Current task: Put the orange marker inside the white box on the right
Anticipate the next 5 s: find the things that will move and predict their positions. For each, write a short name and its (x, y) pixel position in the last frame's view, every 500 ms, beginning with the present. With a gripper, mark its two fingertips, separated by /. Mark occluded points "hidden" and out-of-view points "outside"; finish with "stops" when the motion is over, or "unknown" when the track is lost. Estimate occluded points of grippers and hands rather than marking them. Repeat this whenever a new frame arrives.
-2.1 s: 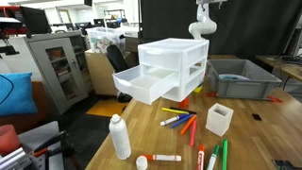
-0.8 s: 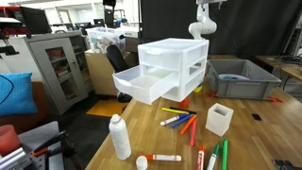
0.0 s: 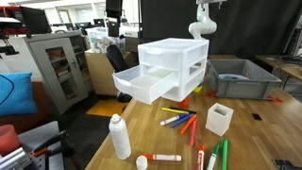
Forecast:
gripper: (115, 37)/(114, 36) (126, 51)/(126, 47) (139, 94)/(138, 80) (140, 107)/(137, 90) (139, 112)/(137, 94) (146, 139)/(145, 118) (146, 154)/(146, 129) (152, 154)/(151, 131) (156, 162)/(154, 138) (155, 162)/(155, 138) (151, 161)/(154, 139)

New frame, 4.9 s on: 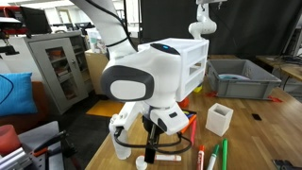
orange-capped white marker: (162, 158) (162, 158) (162, 158) (162, 157) (162, 157) (162, 157) (162, 156) (164, 154) (178, 137) (191, 103) (194, 94)
gripper: (151, 161)/(154, 139) (153, 162)/(157, 140) (150, 165)/(154, 142) (148, 162)/(151, 140) (146, 163)/(150, 141) (147, 162)/(150, 146) (148, 156)/(149, 152) (149, 156)/(150, 152) (163, 139)/(163, 135) (176, 100)/(176, 96) (179, 92)/(180, 89)

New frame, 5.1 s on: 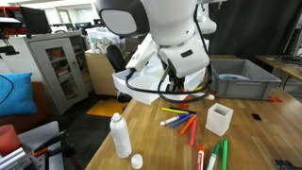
orange-capped white marker: (194, 94) (199, 90) (201, 89) (200, 89) (205, 94) (210, 101) (211, 109) (211, 115) (212, 118) hidden hidden
gripper: (179, 92)/(180, 89) (184, 88)/(185, 85) (188, 87)/(189, 84) (188, 85)/(189, 82) (190, 86)/(192, 83) (196, 91)/(198, 88) (199, 97)/(201, 94) (198, 104)/(201, 102) (200, 110)/(212, 103) (203, 106)/(223, 94) (196, 108)/(214, 95)

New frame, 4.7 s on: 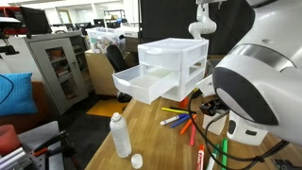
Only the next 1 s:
gripper: (202, 105)/(222, 92) (195, 112)/(213, 98) (194, 123)/(212, 108)

